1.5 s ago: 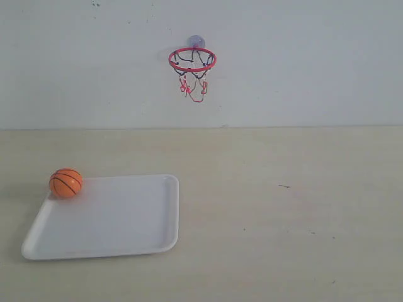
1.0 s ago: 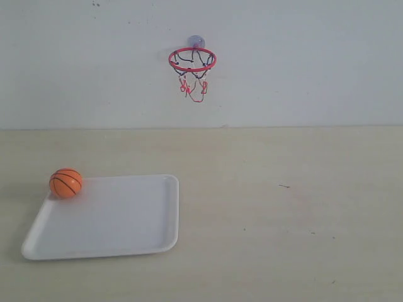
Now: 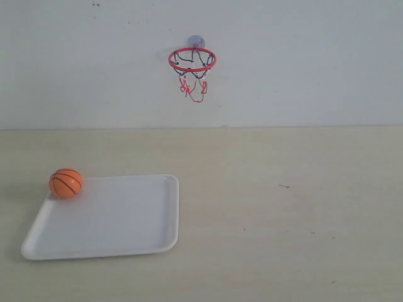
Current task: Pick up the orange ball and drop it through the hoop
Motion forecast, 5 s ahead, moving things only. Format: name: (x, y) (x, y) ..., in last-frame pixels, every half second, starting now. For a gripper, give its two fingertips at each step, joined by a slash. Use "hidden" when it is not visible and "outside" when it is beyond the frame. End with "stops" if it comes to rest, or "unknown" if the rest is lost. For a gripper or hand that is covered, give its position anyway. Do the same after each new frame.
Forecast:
orange mini basketball: (65, 183) (65, 183) (65, 183) (65, 183) (65, 183) (65, 183) (65, 183) (66, 171) (87, 114) (133, 37) (156, 22)
robot's left gripper: outside outside (1, 48)/(4, 47) (36, 128)/(65, 127) (44, 157)/(79, 157) (46, 173)/(85, 174) (49, 185)/(87, 186) (55, 184)/(84, 185) (82, 114)/(106, 113) (122, 31)/(145, 30) (150, 22)/(172, 22)

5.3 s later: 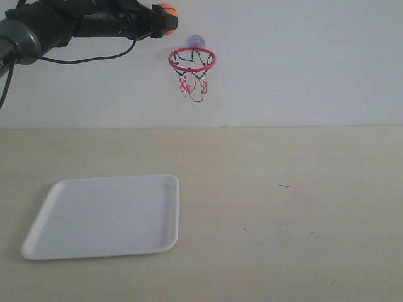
orange mini basketball: (164, 20) (167, 21) (177, 25) (184, 33) (212, 67) (273, 110) (326, 123) (366, 126) (381, 125) (364, 125) (341, 127)
robot's left gripper: (156, 18)/(178, 19) (161, 20)/(182, 20) (175, 27)/(195, 30) (177, 24)/(198, 28) (174, 23)/(198, 27) (163, 31)/(182, 33) (130, 70)/(131, 69) (108, 89)/(109, 88) (45, 195)/(47, 194) outside outside

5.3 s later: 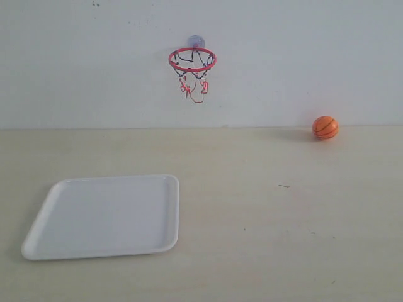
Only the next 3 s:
orange mini basketball: (325, 128) (310, 123) stops

